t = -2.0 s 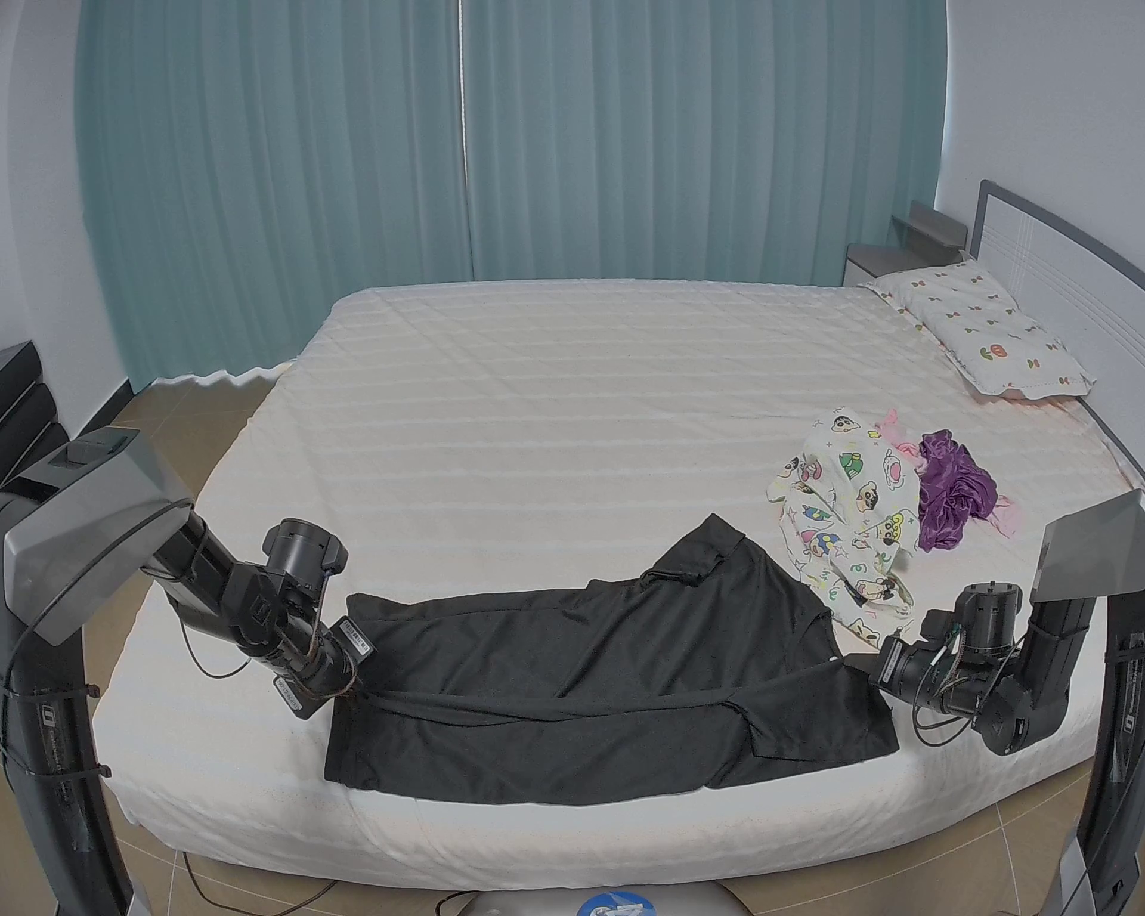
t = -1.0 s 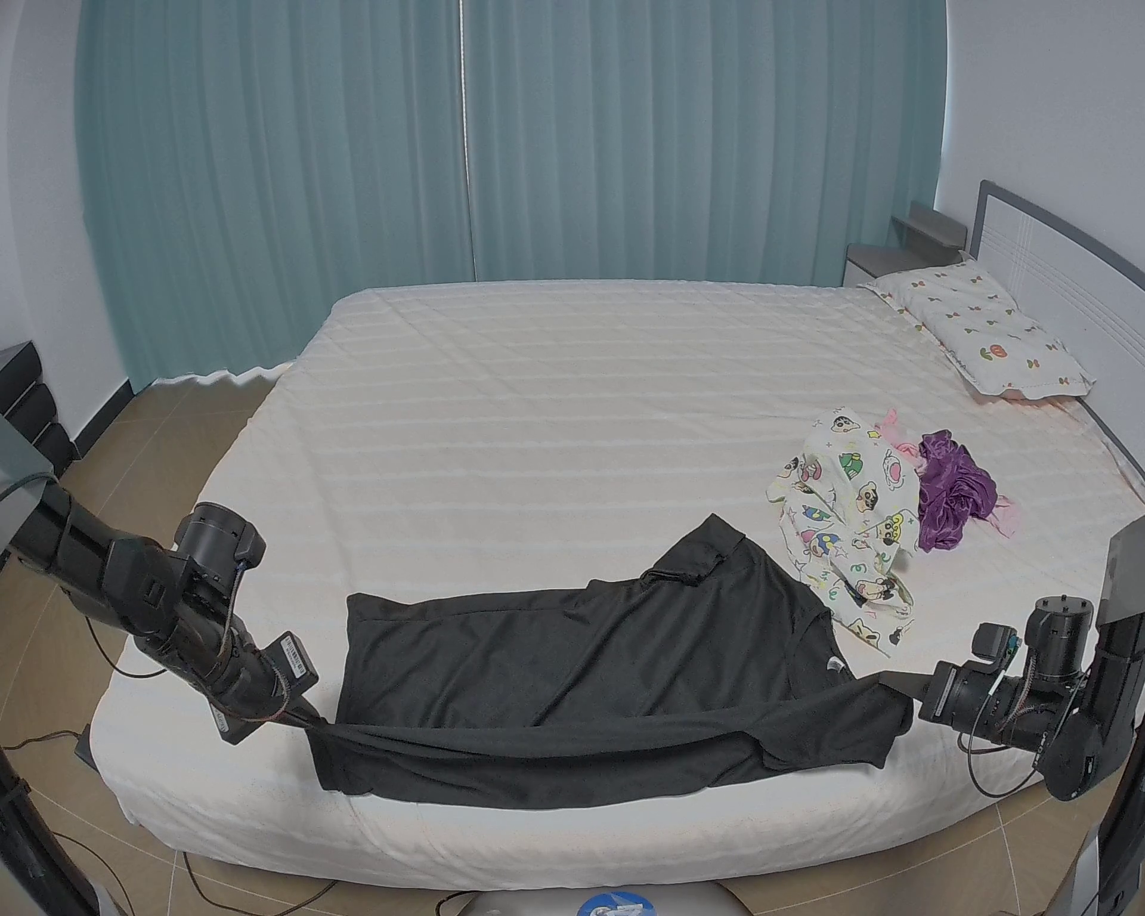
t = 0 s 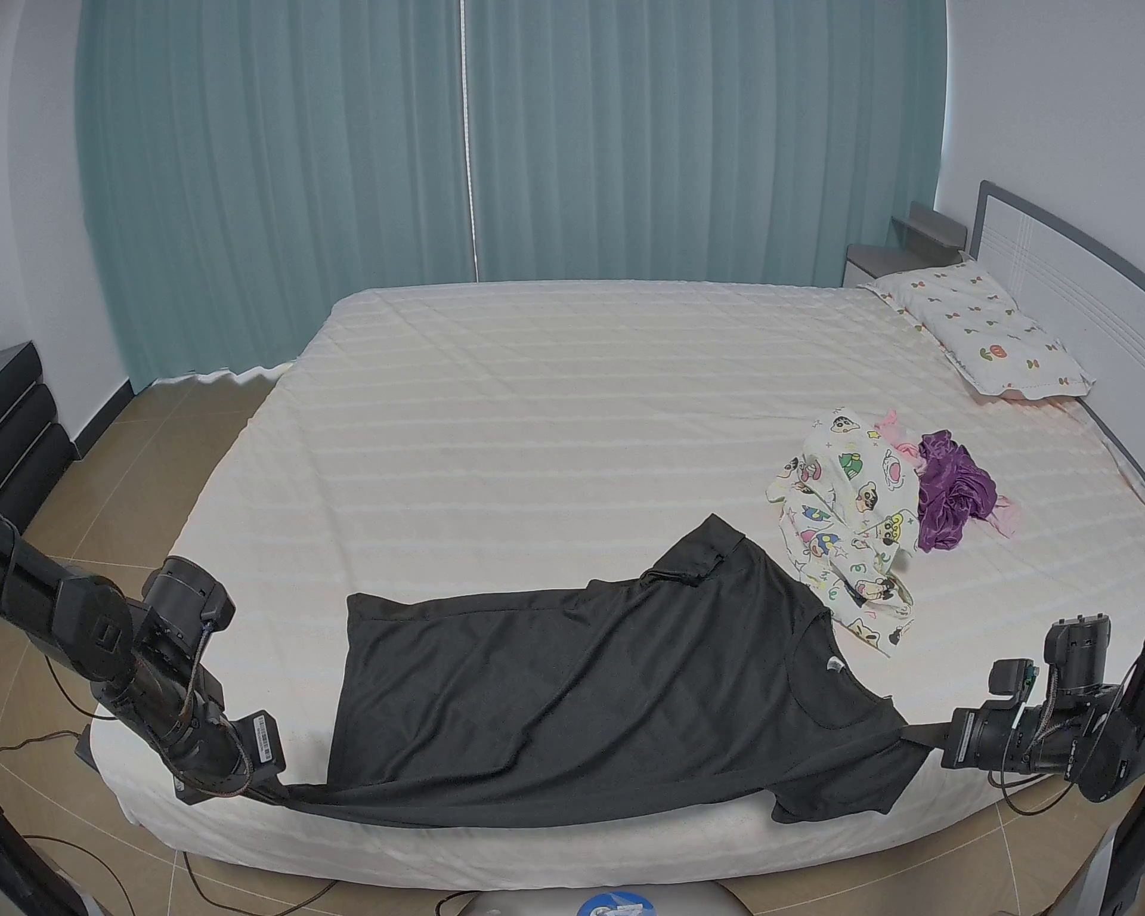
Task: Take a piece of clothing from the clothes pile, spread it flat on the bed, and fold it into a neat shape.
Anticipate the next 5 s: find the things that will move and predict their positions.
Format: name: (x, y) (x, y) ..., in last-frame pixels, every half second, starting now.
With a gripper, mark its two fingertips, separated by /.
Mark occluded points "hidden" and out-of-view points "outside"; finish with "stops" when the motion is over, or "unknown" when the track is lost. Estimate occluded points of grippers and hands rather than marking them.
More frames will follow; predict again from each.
black T-shirt: (637, 694) (631, 699) (626, 694) (623, 694) (623, 694) (623, 694) (623, 694) (623, 694) (624, 719) stops
robot's left gripper: (281, 803)/(286, 801) (291, 789)/(296, 787) (315, 752)/(319, 751) (330, 738)/(334, 737) (334, 745)/(339, 743) (316, 753)/(366, 737) (319, 740)/(388, 696) (317, 735)/(379, 682) (316, 693)/(373, 638) (322, 631)/(378, 586) (332, 647)/(388, 608)
robot's right gripper: (909, 729)/(911, 729) (900, 718)/(903, 718) (874, 687)/(877, 687) (850, 682)/(853, 682) (842, 673)/(845, 673) (822, 672)/(862, 679) (833, 628)/(874, 654) (830, 637)/(871, 663) (823, 639)/(864, 663) (811, 647)/(854, 669) (804, 651)/(848, 673)

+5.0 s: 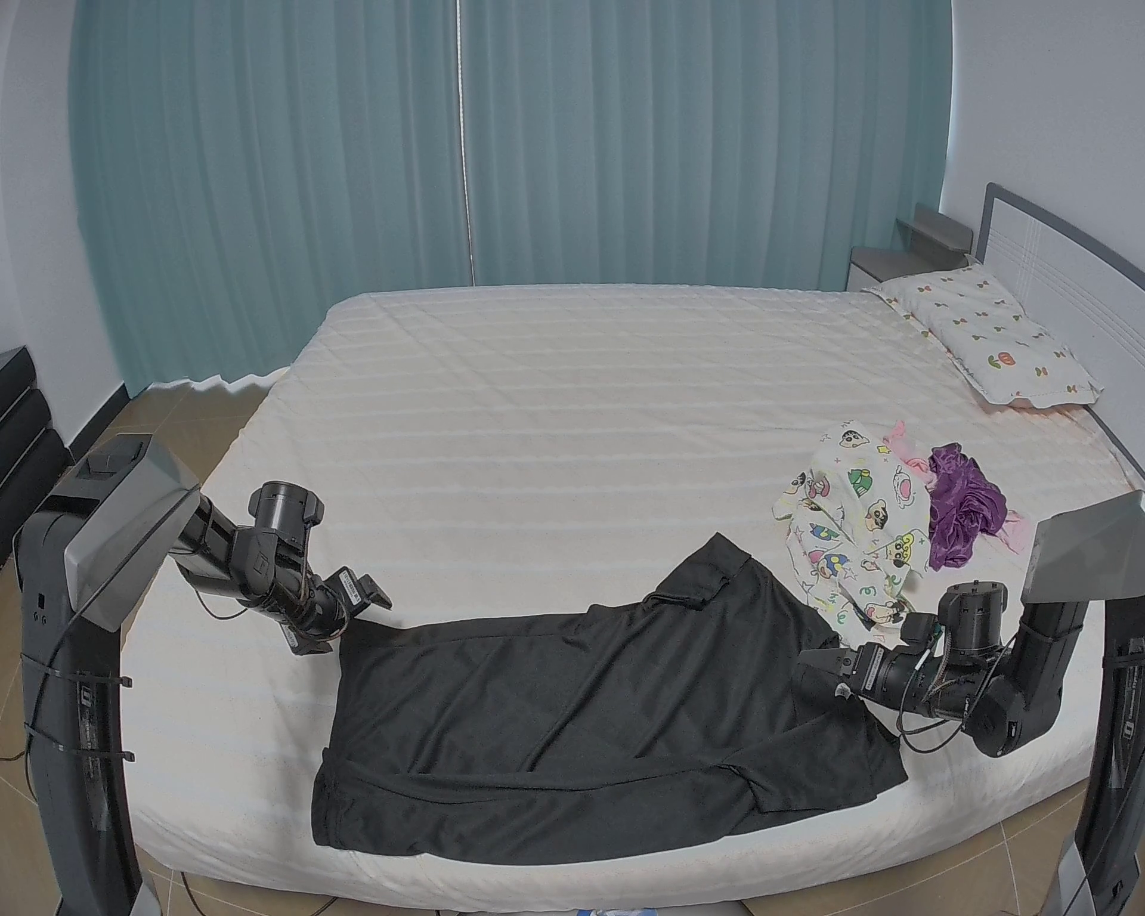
black T-shirt: (624, 723) (624, 721) (617, 716) (617, 716) (617, 716) (617, 716) (615, 712) (608, 705) (605, 695) stops
robot's left gripper: (332, 647)/(388, 608) (355, 618)/(358, 615) (347, 605)/(349, 601) (342, 610)/(345, 607) (342, 610)/(344, 607) (342, 610)/(344, 607) (341, 607)/(343, 604) (334, 593)/(336, 589) (325, 584)/(327, 581) stops
robot's right gripper: (804, 651)/(848, 673) (803, 615)/(849, 637) (748, 567)/(802, 587) (730, 550)/(786, 565) (727, 555)/(781, 572) (756, 565)/(760, 566) (780, 555)/(783, 556) (799, 533)/(802, 534) (815, 523)/(818, 524) (818, 512)/(821, 514) (824, 518)/(827, 519)

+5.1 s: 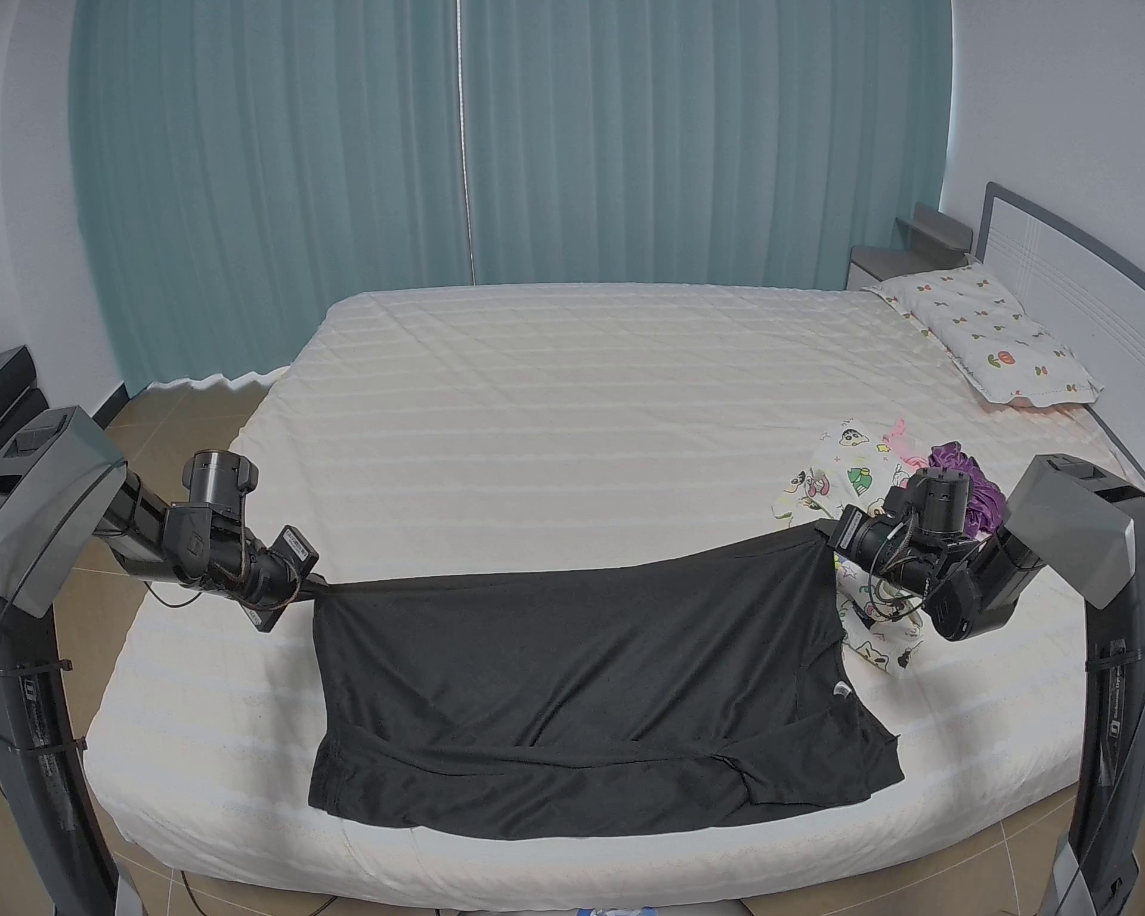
black T-shirt: (603, 694) (598, 698) (597, 686) (595, 696) (602, 730) (614, 742) (615, 742) (615, 737) (613, 718) (612, 700) (612, 700)
robot's left gripper: (322, 591)/(325, 588) (310, 582)/(313, 578) (305, 576)/(308, 573) (303, 596)/(306, 593) (303, 671)/(306, 668) (304, 699)/(307, 696) (281, 725)/(344, 692) (278, 718)/(329, 662) stops
robot's right gripper: (826, 521)/(828, 523) (811, 528)/(814, 529) (835, 512)/(838, 513) (839, 542)/(842, 544) (845, 620)/(848, 621) (838, 681)/(842, 681) (814, 675)/(867, 682) (814, 587)/(861, 614) (759, 617)/(807, 640) (764, 610)/(805, 632) (788, 626)/(791, 628)

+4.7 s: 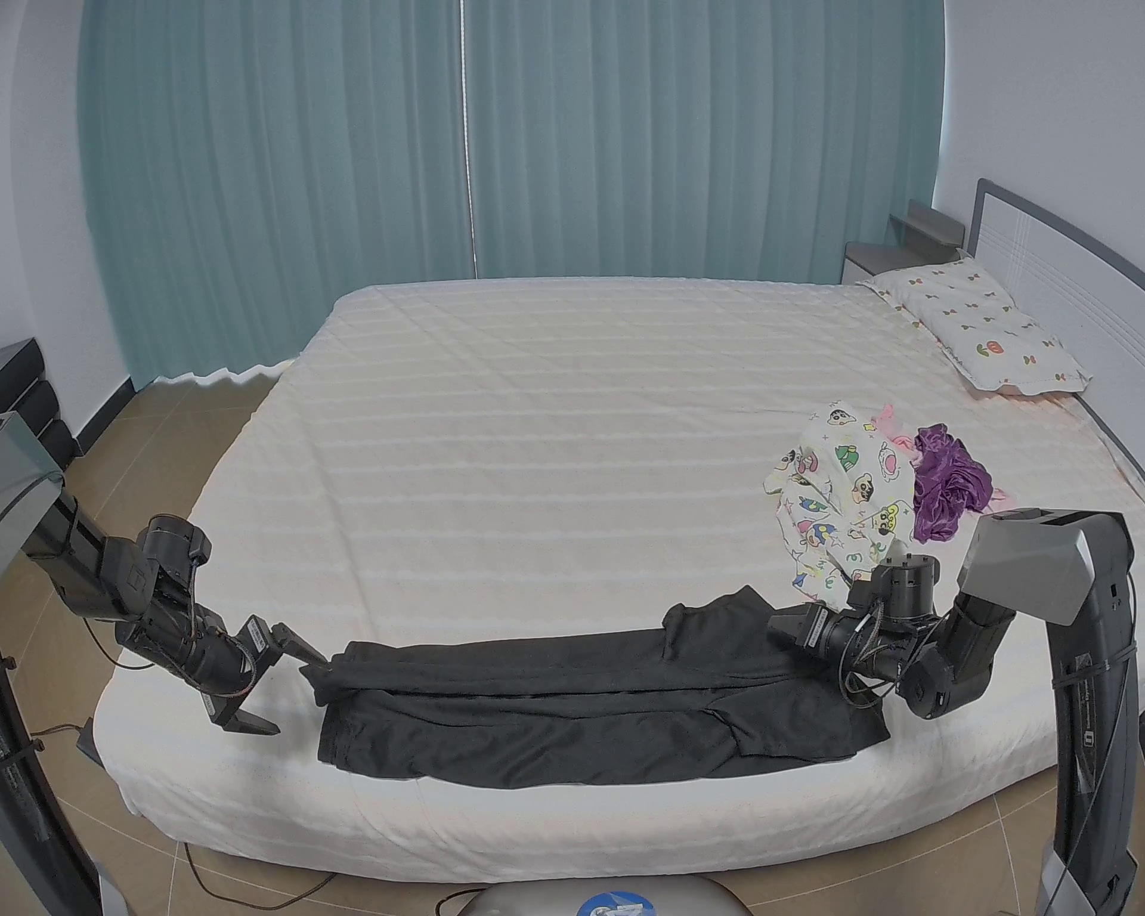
robot's left gripper: (279, 727)/(327, 666) (279, 728)/(327, 667) (278, 728)/(327, 668) (274, 694)/(329, 638) (303, 678)/(361, 631) (323, 654)/(326, 651) (320, 635)/(323, 631) (317, 625)/(319, 621) (316, 622)/(319, 618) (315, 614)/(317, 610) (312, 595)/(314, 591)
robot's right gripper: (780, 618)/(790, 624) (799, 626)/(802, 627) (814, 628)/(820, 632) (804, 602)/(846, 636) (796, 606)/(838, 642) (774, 625)/(821, 667) (762, 598)/(808, 649) (762, 610)/(810, 660) (785, 636)/(788, 639) (788, 618)/(790, 621) (798, 564)/(800, 567)

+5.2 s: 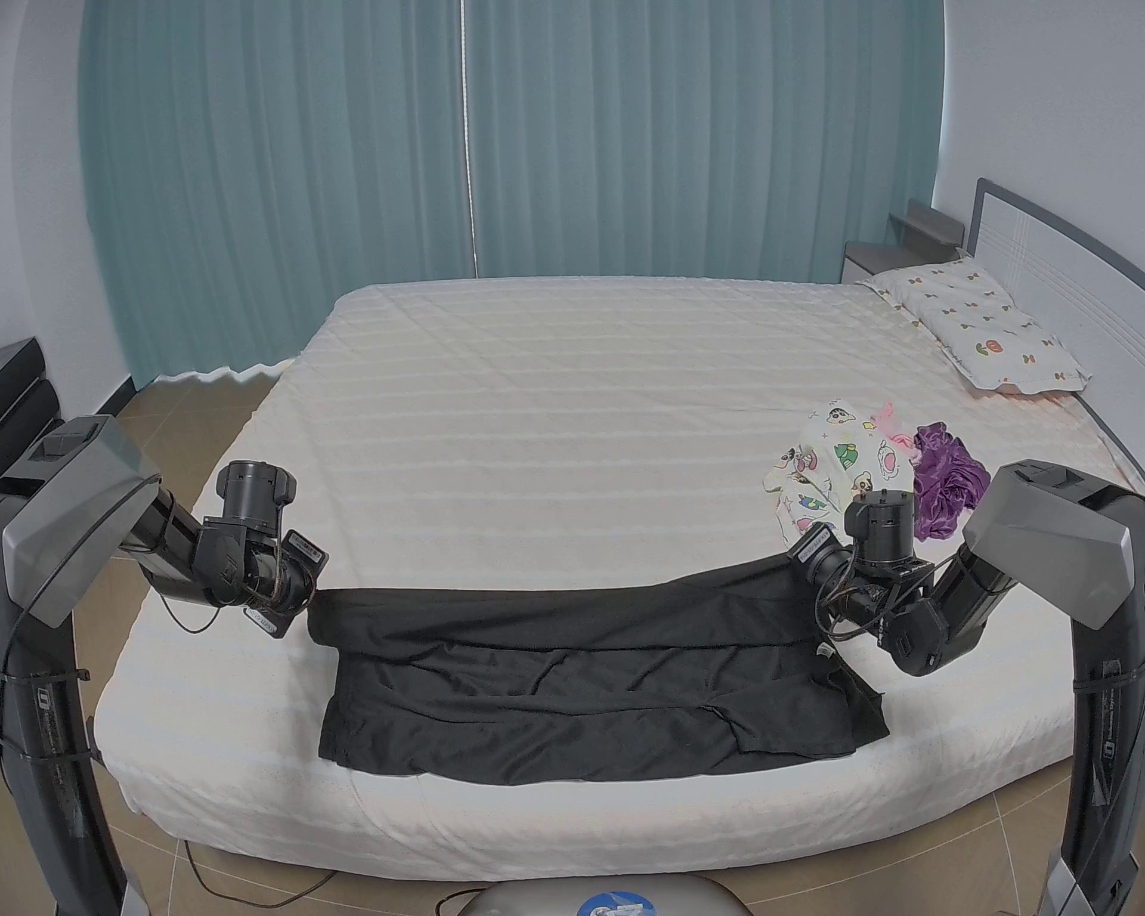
black T-shirt: (601, 676) (596, 653) (596, 645) (595, 638) (591, 637) (584, 645) (578, 639) (586, 659) (594, 678) (601, 694) (601, 694)
robot's left gripper: (311, 586)/(313, 582) (312, 555)/(314, 551) (308, 560)/(310, 556) (294, 536)/(296, 532) (287, 534)/(289, 530) (277, 525)/(279, 521) (281, 540)/(284, 537) (292, 583)/(294, 579) (303, 640)/(306, 637) (292, 685)/(337, 651) (291, 727)/(344, 682)
robot's right gripper: (799, 535)/(801, 538) (811, 515)/(813, 518) (816, 501)/(817, 503) (811, 482)/(813, 484) (840, 469)/(842, 471) (808, 499)/(810, 501) (825, 491)/(827, 493) (817, 562)/(819, 563) (802, 632)/(805, 633) (777, 641)/(824, 648) (798, 609)/(850, 626)

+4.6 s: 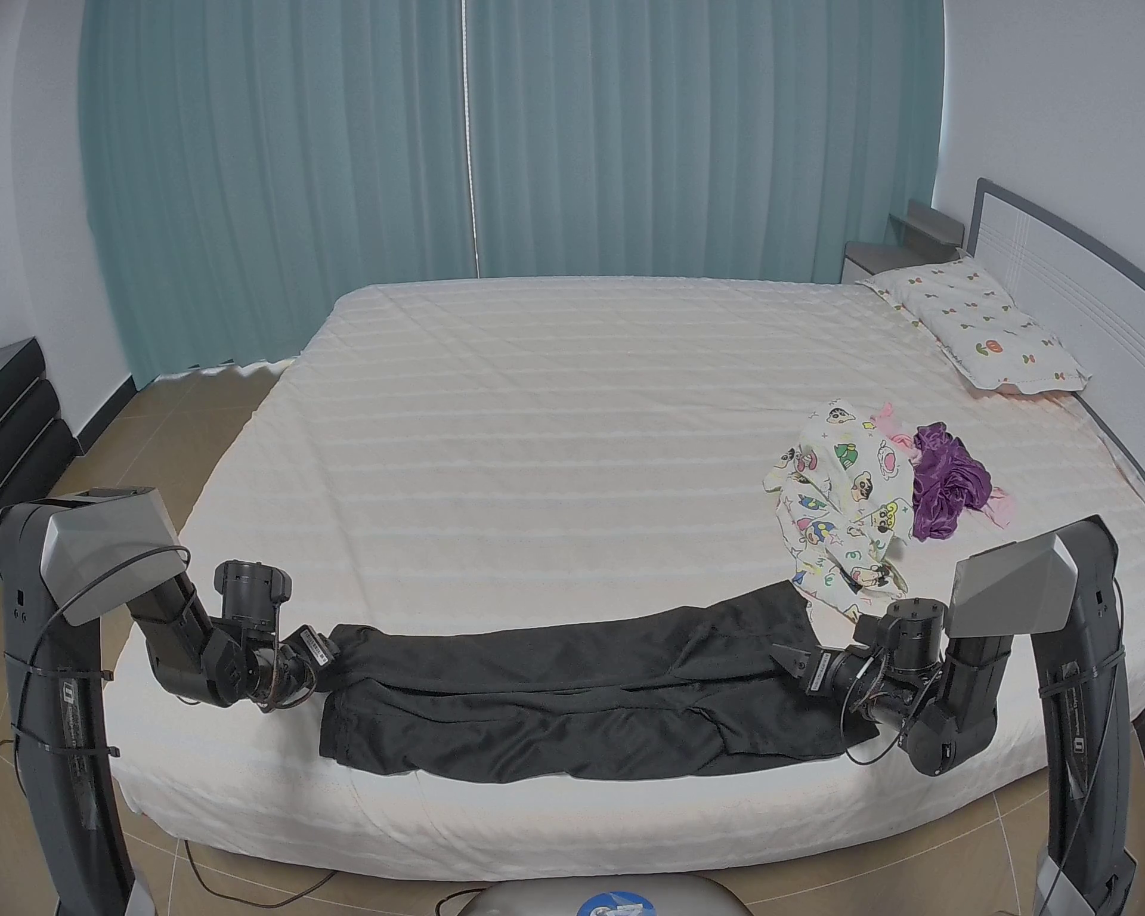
black T-shirt: (601, 694) (601, 694) (601, 694) (600, 695) (598, 696) (597, 696) (596, 696) (596, 699) (597, 722) (598, 737) (598, 737)
robot's left gripper: (289, 690)/(340, 652) (293, 729)/(347, 687) (311, 733)/(373, 708) (326, 750)/(330, 749) (302, 752)/(307, 751) (268, 733)/(333, 704) (286, 699)/(349, 665) (293, 692)/(350, 650) (294, 695)/(351, 653) stops
robot's right gripper: (776, 637)/(828, 645) (799, 609)/(851, 626) (799, 608)/(851, 626) (798, 610)/(850, 627) (798, 611)/(850, 628) (797, 611)/(849, 628) (793, 616)/(845, 633) (795, 608)/(845, 628) (796, 616)/(845, 636) (785, 645)/(829, 660) (787, 662)/(827, 670)

